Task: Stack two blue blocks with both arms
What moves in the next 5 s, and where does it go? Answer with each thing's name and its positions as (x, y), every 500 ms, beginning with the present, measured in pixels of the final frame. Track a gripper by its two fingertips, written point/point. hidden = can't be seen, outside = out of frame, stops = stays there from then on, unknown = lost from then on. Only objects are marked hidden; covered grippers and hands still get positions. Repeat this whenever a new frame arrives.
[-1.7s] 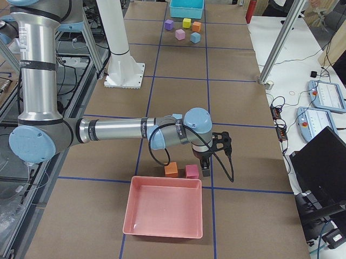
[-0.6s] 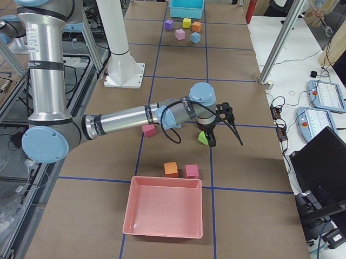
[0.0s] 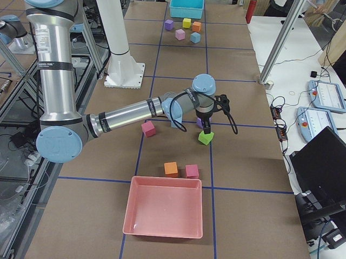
robot's right gripper: (202, 116)/(206, 131) (200, 110)/(201, 123) (195, 105)/(196, 118) (188, 107)/(189, 119) (182, 110)/(183, 122) (180, 109)/(180, 121) (180, 111)/(180, 122) (181, 111)/(181, 123) (180, 113)/(181, 124) (179, 114)/(179, 125) (177, 115)/(177, 125)

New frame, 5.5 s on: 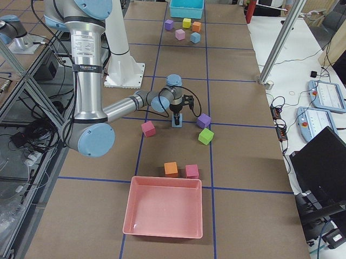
light blue block: (177, 120) (179, 114) (182, 99) (185, 83) (186, 77) stops
robot's right gripper: (177, 117)/(177, 124) (179, 112)/(179, 119) (186, 91)/(186, 97) (186, 77)/(186, 83) (187, 71)/(187, 77) (188, 71)/(189, 76) (186, 71)/(187, 77) (185, 72)/(186, 77) (186, 68)/(186, 76) (190, 63)/(190, 72) (195, 67)/(195, 77)

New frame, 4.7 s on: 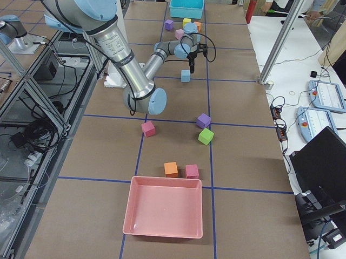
robot's left gripper: outside outside (199, 7)/(200, 11) (202, 18)/(201, 23) (204, 25)/(199, 30) (201, 30)/(195, 35) (200, 31)/(194, 36) (200, 32)/(194, 36) (199, 32)/(193, 37) (198, 34)/(192, 38) (196, 36)/(191, 40)
robot's right gripper: (191, 63)/(192, 73) (197, 69)/(197, 79) (202, 78)/(204, 89) (202, 88)/(206, 99) (203, 93)/(206, 105) stops

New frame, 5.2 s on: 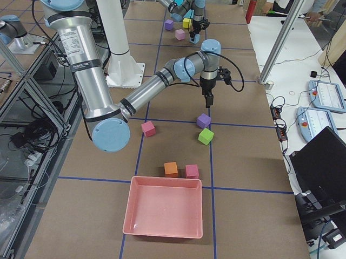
light blue block: (195, 38) (194, 38) (194, 37) (196, 37) (197, 40) (196, 47) hidden hidden hidden hidden hidden
robot's left gripper: (196, 36)/(191, 40) (195, 38)/(191, 40) (194, 37)/(191, 40) (196, 35)/(194, 38) (196, 38)/(196, 41) (194, 46)/(195, 50) (194, 54)/(196, 59) (190, 60)/(191, 65) (189, 63)/(190, 67) (188, 64)/(189, 69) (187, 65)/(188, 70)

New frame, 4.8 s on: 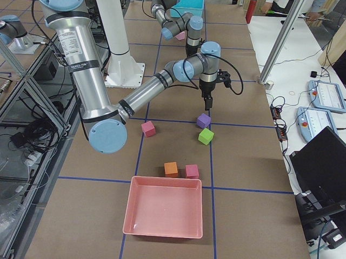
robot's left gripper: (187, 65)/(188, 70) (188, 64)/(189, 70) (189, 63)/(190, 70) (188, 62)/(190, 69) (189, 57)/(189, 64) (196, 39)/(194, 46) (205, 16)/(202, 22) (209, 0)/(205, 6) outside outside outside
robot's right gripper: (203, 97)/(207, 110) (203, 97)/(207, 110) (204, 97)/(207, 109) (204, 97)/(207, 109) (204, 97)/(207, 109) (205, 96)/(209, 108) (211, 98)/(214, 110) (214, 107)/(216, 120) (213, 125)/(216, 140) (207, 137)/(209, 154) (199, 148)/(201, 166)

